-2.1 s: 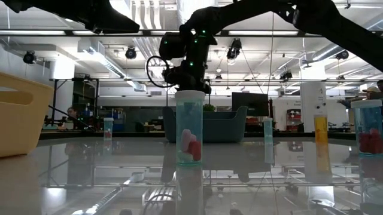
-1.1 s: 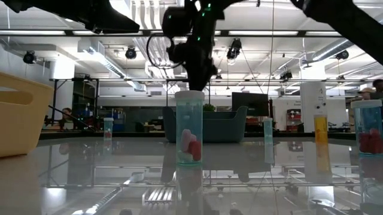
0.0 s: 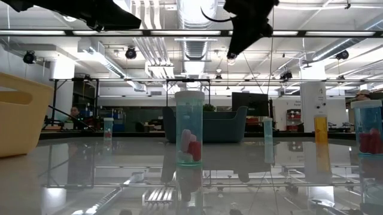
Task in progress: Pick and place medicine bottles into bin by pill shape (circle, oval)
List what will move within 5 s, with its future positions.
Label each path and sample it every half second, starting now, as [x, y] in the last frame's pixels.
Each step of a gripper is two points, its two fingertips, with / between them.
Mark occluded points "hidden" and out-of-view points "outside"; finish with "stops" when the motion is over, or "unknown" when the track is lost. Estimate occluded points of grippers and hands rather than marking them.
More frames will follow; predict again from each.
teal bottle with pale pills: [268, 130] [268, 130] [268, 130] [268, 130] [268, 130] [268, 130] [268, 130] [268, 130] [268, 129] [266, 117] [259, 91]
robot's left gripper: [137, 24]/[138, 22] [137, 23]/[138, 21] [137, 23]/[138, 21] [137, 23]/[138, 21] [137, 23]/[138, 21] [137, 22]/[138, 20] [137, 23]/[138, 20] [137, 23]/[138, 20] [137, 23]/[138, 21] [137, 22]/[138, 20] [139, 17]/[140, 13]
robot's right gripper: [231, 53]/[236, 54] [255, 79]/[262, 80] [265, 103]/[276, 103] [259, 106]/[270, 107] [260, 114]/[271, 116] [261, 115]/[272, 117] [262, 115]/[273, 117] [259, 124]/[271, 126] [258, 129]/[267, 130] [260, 122]/[265, 123] [253, 81]/[257, 85]

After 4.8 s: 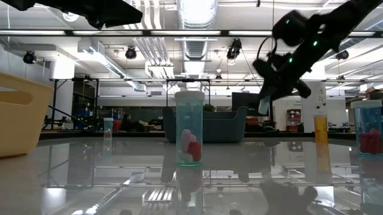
teal bottle with pale pills: [265, 103] [249, 73] [235, 54] [228, 53] [231, 49] [230, 46] [229, 42] [229, 41] [229, 39] [229, 38] [200, 40]
robot's left gripper: [138, 18]/[139, 15] [147, 17]/[149, 13] [170, 39]/[174, 33] [201, 48]/[207, 41] [214, 54]/[220, 46] [222, 48]/[228, 39] [224, 47]/[228, 41] [224, 47]/[227, 43] [223, 49]/[226, 45] [222, 51]/[225, 47] [215, 46]/[217, 42]
robot's right gripper: [257, 99]/[261, 101] [245, 63]/[247, 68] [225, 45]/[226, 51] [220, 43]/[221, 50] [221, 42]/[221, 48] [220, 30]/[219, 38] [220, 30]/[220, 38] [221, 27]/[220, 42] [234, 6]/[232, 18] [223, 29]/[223, 29] [238, 21]/[238, 21]

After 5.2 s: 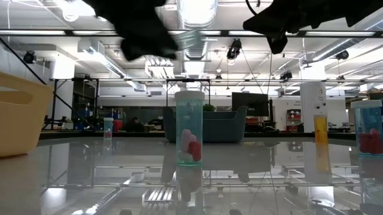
teal bottle with pale pills: [181, 42] [45, 43] [0, 69] hidden hidden hidden hidden hidden hidden hidden hidden
robot's left gripper: [174, 54]/[175, 48] outside outside outside outside [55, 70]/[37, 67] [145, 16]/[142, 16] [167, 10]/[167, 10] [164, 28]/[165, 28] stops
robot's right gripper: [243, 26]/[243, 26] [240, 35]/[240, 35] [236, 40]/[236, 40] [236, 40]/[236, 40] [236, 40]/[236, 40] [239, 46]/[239, 46] [246, 55]/[246, 55] [302, 90]/[302, 90] [323, 101]/[324, 101] [313, 106]/[323, 107] [313, 123]/[323, 122]

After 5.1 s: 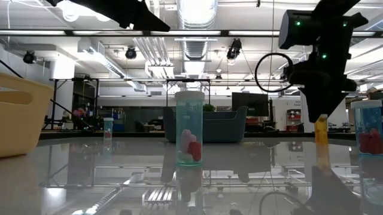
orange pill bottle: [321, 129] [321, 129] [307, 106] [271, 82] [227, 65] [212, 93] [208, 107] [206, 117] [203, 127] stops
robot's left gripper: [164, 27]/[165, 27] [164, 27]/[165, 28] [161, 22]/[161, 21] [138, 10]/[138, 9] stops
robot's right gripper: [312, 123]/[320, 123] [314, 123]/[318, 123] [305, 105]/[309, 105] [267, 59]/[271, 63] [223, 59]/[227, 62] [208, 86]/[211, 88] [200, 112]/[203, 113] [198, 120]/[201, 120] [196, 111]/[201, 112] [197, 79]/[202, 82] [224, 62]/[227, 68]

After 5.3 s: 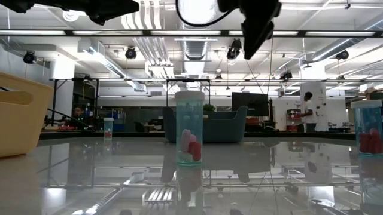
teal bottle with pink and red oval pills: [190, 128] [190, 128] [190, 128] [190, 128] [190, 128] [190, 128] [190, 128] [190, 128] [191, 124] [199, 103] [208, 83]
robot's left gripper: [136, 7]/[136, 5] [145, 5]/[145, 3] outside [187, 6]/[187, 2] outside [183, 48]/[184, 44] [176, 64]/[178, 54] [184, 96]/[189, 86] [187, 107]/[193, 99] [188, 105]/[190, 102] [198, 71]/[202, 65]
robot's right gripper: [248, 53]/[248, 59] [265, 41]/[261, 52] [262, 27]/[253, 36] [278, 15]/[270, 21] [289, 6]/[279, 12] stops

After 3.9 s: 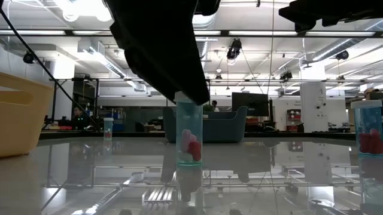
teal bottle with pink and red oval pills: [189, 128] [198, 108] [206, 87] [211, 75] [199, 92] [194, 103] [189, 112] [185, 122] [184, 124] stops
robot's left gripper: [188, 105]/[194, 97] [187, 106]/[190, 102] [195, 80]/[199, 74] [205, 65]/[210, 61] [194, 81]/[199, 79] [183, 98]/[188, 97] [182, 105]/[187, 104] [179, 111]/[185, 110] [180, 111]/[185, 110] [179, 111]/[186, 110] [182, 106]/[191, 104]

